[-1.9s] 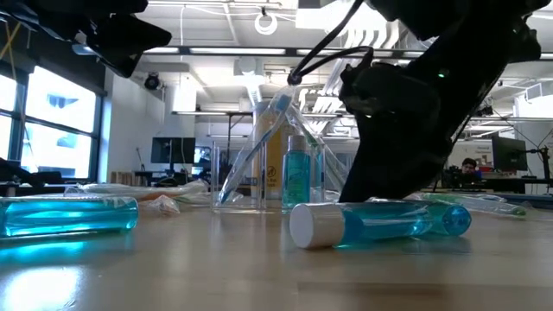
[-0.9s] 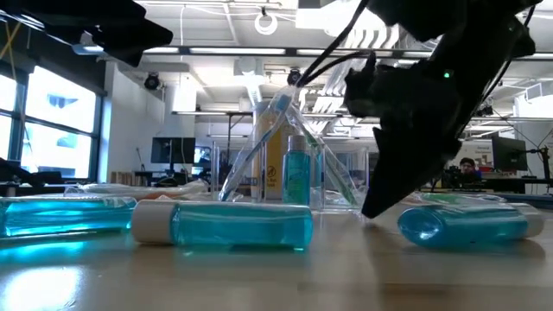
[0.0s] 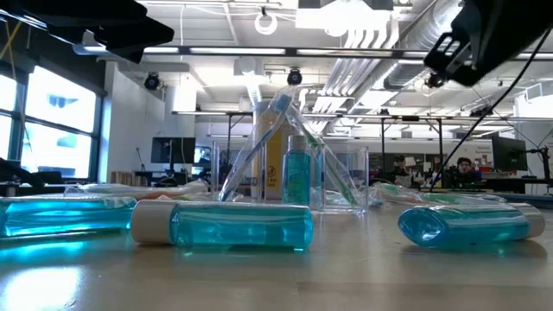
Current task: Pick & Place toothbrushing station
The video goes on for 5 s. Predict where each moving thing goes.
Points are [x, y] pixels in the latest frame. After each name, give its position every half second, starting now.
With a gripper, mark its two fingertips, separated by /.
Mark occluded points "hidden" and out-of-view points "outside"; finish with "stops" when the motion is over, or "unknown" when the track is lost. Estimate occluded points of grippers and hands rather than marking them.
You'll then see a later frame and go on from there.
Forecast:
blue mouthwash bottle with white cap: [471, 225] [471, 225] [471, 225] [471, 225] [471, 225] [471, 225] [471, 225] [471, 225] [465, 223] [468, 218] [423, 149]
robot's left gripper: [172, 32]/[147, 13] [172, 33]/[147, 13] [169, 43]/[145, 21] [171, 35]/[147, 11] [171, 35]/[147, 10] [171, 37]/[147, 14] [171, 37]/[147, 13] [171, 37]/[147, 14] [170, 40]/[146, 15] [169, 42]/[146, 17] [220, 24]/[206, 23]
robot's right gripper: [477, 72]/[476, 73] [438, 2]/[417, 34] outside/[464, 6] outside outside/[514, 65] [491, 82]/[459, 99] [510, 118]/[450, 134] [540, 243]/[459, 220] [526, 279]/[478, 262] [506, 265]/[482, 257] [455, 146]/[443, 154]

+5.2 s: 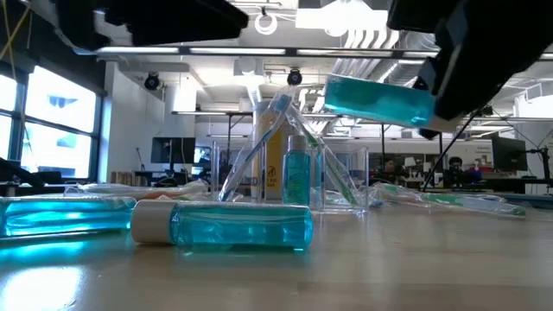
blue mouthwash bottle with white cap: [391, 104] [343, 105] [327, 93] [310, 80] [310, 78] [309, 77] [301, 78] [284, 68] [266, 38] [248, 8] hidden
robot's left gripper: [251, 19]/[245, 29] [305, 19]/[300, 47] [303, 25]/[296, 57] [302, 43]/[293, 74] [299, 58]/[292, 82] [297, 68]/[294, 79] [288, 67]/[285, 77] [270, 78]/[267, 87] [229, 57]/[226, 63] outside outside
robot's right gripper: [425, 129]/[416, 140] [367, 119]/[365, 130] [350, 119]/[350, 128] [329, 92]/[330, 105] [330, 88]/[330, 101] [328, 80]/[328, 104] [334, 85]/[333, 118] [348, 48]/[348, 81] [390, 24]/[397, 40] [345, 44]/[359, 56] [314, 48]/[325, 66]

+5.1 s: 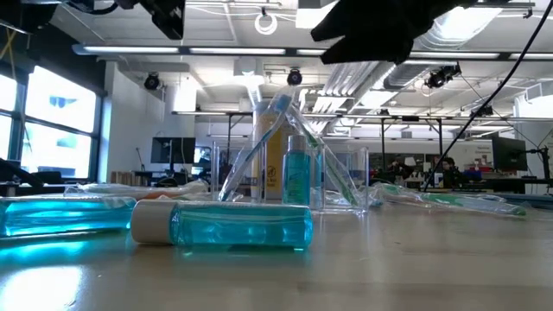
blue mouthwash bottle with white cap: hidden hidden hidden hidden [263, 4] [287, 38] [297, 79] [302, 116] [309, 138] [316, 161] [311, 163]
clear plastic organizer: [290, 179] [290, 179] [290, 179] [290, 179] [290, 179] [290, 179] [290, 179] [290, 179] [297, 178] [303, 178] [303, 178]
blue mouthwash bottle with white cap: [296, 173] [296, 173] [296, 173] [296, 173] [296, 173] [296, 173] [296, 173] [296, 173] [302, 172] [308, 172] [308, 172]
robot's left gripper: outside outside [261, 4]/outside [264, 3]/outside [265, 14]/outside [266, 30]/outside [242, 56]/[242, 36] [232, 75]/[232, 59] stops
robot's right gripper: [310, 38]/[320, 59] outside outside outside outside [297, 10]/[298, 20] [299, 56]/[302, 62] [300, 97]/[304, 101] [308, 115]/[311, 120] [312, 121]/[317, 127] [311, 120]/[312, 121]

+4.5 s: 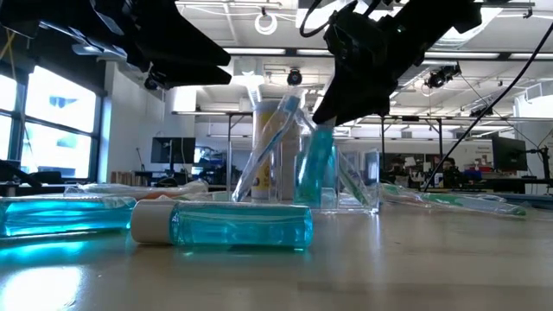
blue mouthwash bottle with white cap: [316, 161] [311, 163] [305, 166] stops
wrapped orange toothbrush: [143, 190] [143, 190] [143, 190] [143, 190] [142, 190] [140, 190] [133, 187] [143, 138] [160, 49] [166, 2] [172, 2]
robot's left gripper: [231, 76]/[230, 59] [231, 77]/[230, 60] [213, 79]/[202, 58] [160, 148]/[165, 141] [147, 184]/[154, 187] [142, 196]/[149, 203] [136, 206]/[137, 207] [164, 155]/[165, 155] [180, 50]/[181, 50] outside outside
robot's right gripper: [312, 121]/[317, 127] [311, 120]/[312, 121] [318, 57]/[318, 57] [354, 16]/[354, 16] [358, 19]/[358, 19] [358, 19]/[358, 19] [358, 28]/[357, 28] [354, 84]/[354, 84] [357, 76]/[357, 76] outside outside

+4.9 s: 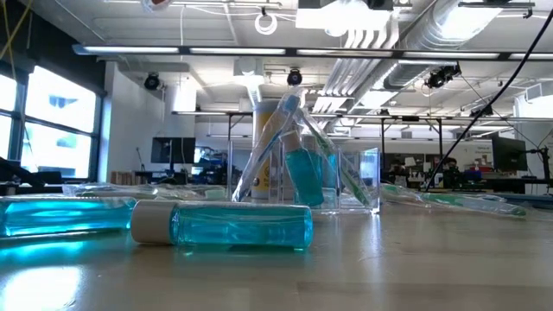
wrapped orange toothbrush: [164, 1] [203, 7] [241, 13] [252, 17] [284, 62] [343, 50] [377, 68] [362, 135] [353, 138] [356, 140] [371, 136]
robot's left gripper: outside [292, 7]/[292, 6] outside [292, 5]/[294, 1] [284, 25]/[289, 9] [267, 54]/[269, 43] [258, 67]/[259, 59] [254, 72]/[256, 64] [251, 76]/[252, 69] [244, 84]/[244, 79] [241, 88]/[240, 83]
robot's right gripper: outside outside outside outside outside/[307, 0] [356, 10]/[356, 11] [379, 47]/[380, 48] [357, 110]/[357, 110] [345, 117]/[346, 118] [341, 113]/[351, 123] [382, 67]/[389, 96]

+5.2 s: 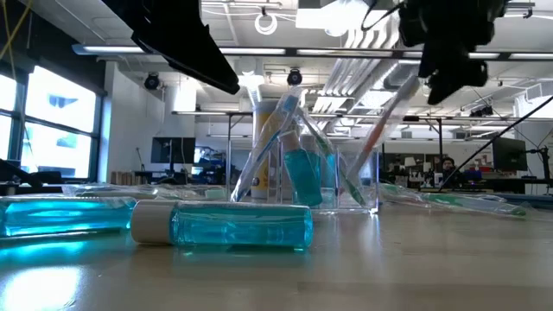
blue mouthwash bottle with white cap: [62, 216] [62, 216] [62, 216] [62, 216] [62, 216] [61, 215] [68, 202] [140, 124] [226, 57] [253, 62] [264, 78]
robot's left gripper: [238, 90]/[238, 85] [237, 91]/[237, 86] [196, 92]/[182, 83] [68, 114]/[14, 81] [11, 195]/outside [20, 235]/outside outside [113, 130]/[99, 133] [212, 81]/[200, 88] [238, 82]/[228, 90] [241, 87]/[231, 95]
robot's right gripper: [418, 84]/[428, 107] [385, 54]/[395, 80] outside outside outside outside outside outside/[315, 23] outside/[293, 45] [262, 36]/[265, 95] [258, 74]/[259, 99]

